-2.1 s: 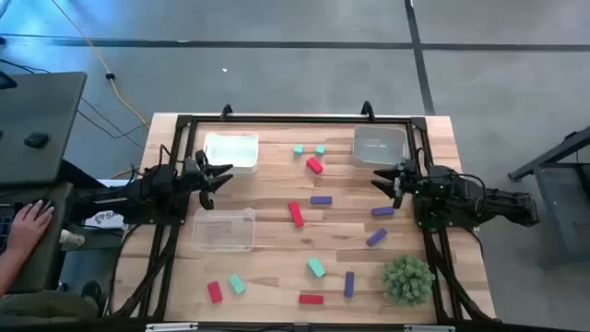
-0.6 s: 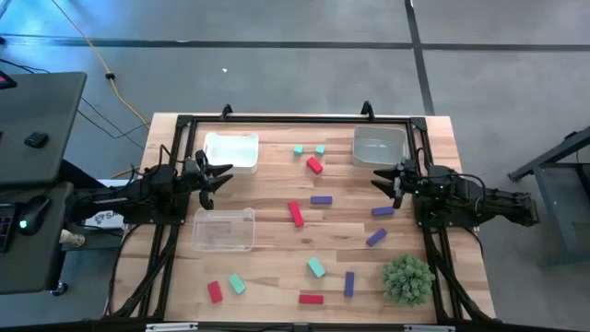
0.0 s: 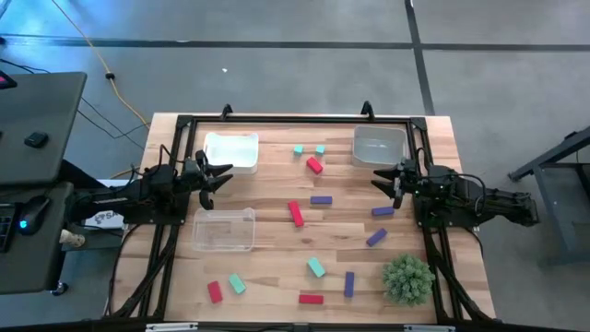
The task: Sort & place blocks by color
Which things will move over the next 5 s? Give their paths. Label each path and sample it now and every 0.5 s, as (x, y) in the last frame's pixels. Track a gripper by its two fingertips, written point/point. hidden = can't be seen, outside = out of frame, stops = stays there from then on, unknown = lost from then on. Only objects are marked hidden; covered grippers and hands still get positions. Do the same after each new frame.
robot's right gripper: (371, 181)/(373, 172) (371, 181)/(373, 173) (371, 181)/(373, 173) (371, 181)/(373, 173) (371, 181)/(373, 172) (371, 180)/(373, 172) (383, 168)/(385, 157) (381, 171)/(386, 160) (367, 192)/(371, 182) (362, 200)/(366, 189) (376, 207)/(378, 195)

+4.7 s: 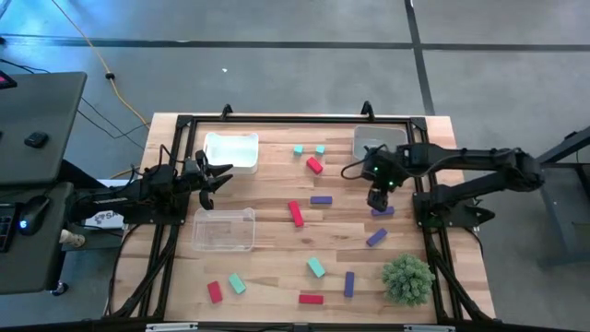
robot's right gripper: (369, 200)/(373, 189) (380, 212)/(381, 199) (381, 217)/(380, 204) (380, 218)/(379, 205) (378, 217)/(377, 205) (379, 214)/(379, 209) (373, 212)/(374, 208) (349, 200)/(352, 196) (342, 158)/(345, 155) (351, 116)/(355, 113) (360, 112)/(364, 109)

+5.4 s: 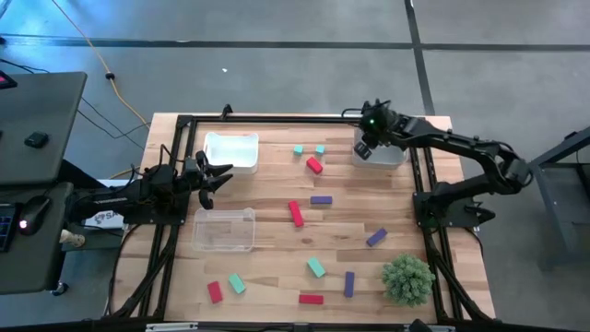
robot's left gripper: (233, 171)/(233, 175) (233, 171)/(233, 175) (232, 169)/(233, 172) (232, 168)/(232, 171) (231, 167)/(232, 170) (229, 161)/(230, 165) (219, 156)/(219, 162) (226, 173)/(225, 180) (225, 195)/(222, 203) (219, 239)/(213, 247) (211, 267)/(205, 275)
robot's right gripper: (365, 137)/(368, 133) (370, 148)/(373, 145) (374, 153)/(377, 150) (375, 153)/(379, 150) (375, 154)/(379, 150) (373, 147)/(378, 143) (362, 129)/(367, 125) (350, 130)/(356, 127) (343, 140)/(349, 136) (339, 148)/(345, 144) (337, 153)/(343, 148)

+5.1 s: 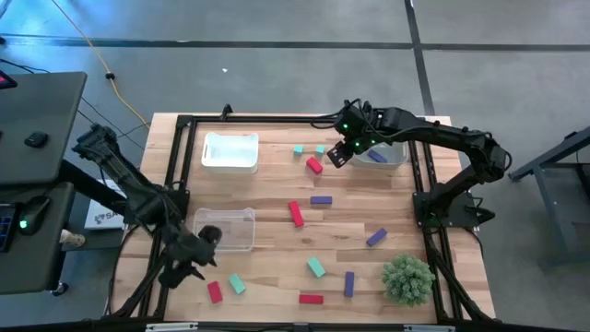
red rectangular block: (215, 291) (215, 291) (215, 291) (215, 291) (215, 291) (215, 291) (217, 292) (220, 293) (229, 282) (236, 242) hidden
robot's left gripper: (211, 272)/(205, 280) (212, 284)/(205, 292) (212, 287)/(206, 295) (215, 289)/(208, 295) (215, 288)/(207, 294) (215, 288)/(210, 292) (212, 295)/(212, 295) (213, 298)/(213, 298) (225, 288)/(225, 288) (237, 243)/(237, 243) (232, 227)/(232, 227)

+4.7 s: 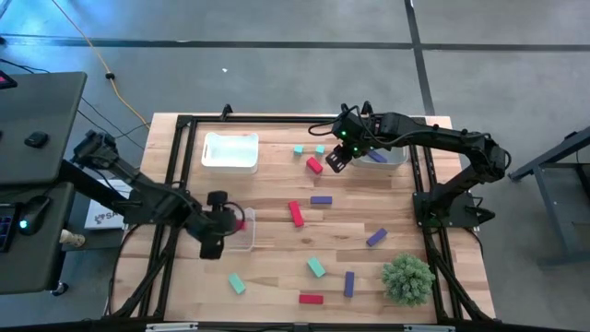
red rectangular block: (236, 224) hidden hidden hidden hidden hidden (230, 235) stops
robot's left gripper: (233, 228)/(233, 228) (231, 231)/(231, 231) (229, 234)/(229, 234) (229, 234)/(229, 234) (229, 233)/(228, 238) (227, 233)/(225, 239) (232, 214)/(232, 220) (243, 187)/(244, 193) (244, 156)/(246, 162) (242, 147)/(244, 152) (241, 146)/(244, 151)
robot's right gripper: (336, 155)/(341, 150) (335, 153)/(340, 148) (335, 153)/(340, 149) (335, 153)/(340, 149) (335, 153)/(340, 149) (331, 151)/(336, 147) (321, 140)/(329, 132) (320, 127)/(326, 117) (314, 129)/(319, 119) (318, 146)/(321, 136) (318, 153)/(321, 144)

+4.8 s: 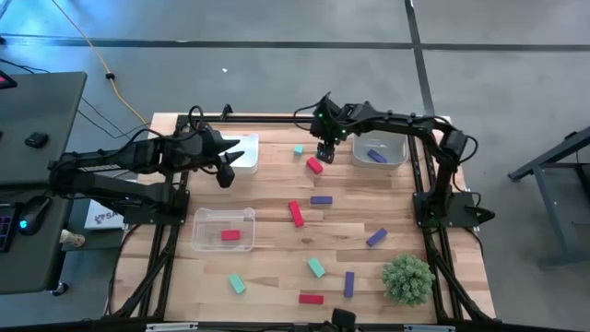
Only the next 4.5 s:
robot's left gripper: (241, 146)/(244, 151) (241, 146)/(244, 151) (240, 144)/(243, 149) (240, 143)/(243, 148) (240, 142)/(243, 147) (240, 142)/(243, 147) (240, 142)/(243, 147) (238, 138)/(242, 143) (237, 126)/(240, 131) (245, 128)/(249, 137)
robot's right gripper: (318, 150)/(321, 141) (321, 153)/(324, 143) (318, 153)/(321, 144) (319, 154)/(322, 145) (319, 156)/(322, 147) (319, 155)/(321, 149) (319, 154)/(320, 149) (308, 136)/(310, 132) (289, 128)/(291, 123) (276, 139)/(277, 134)

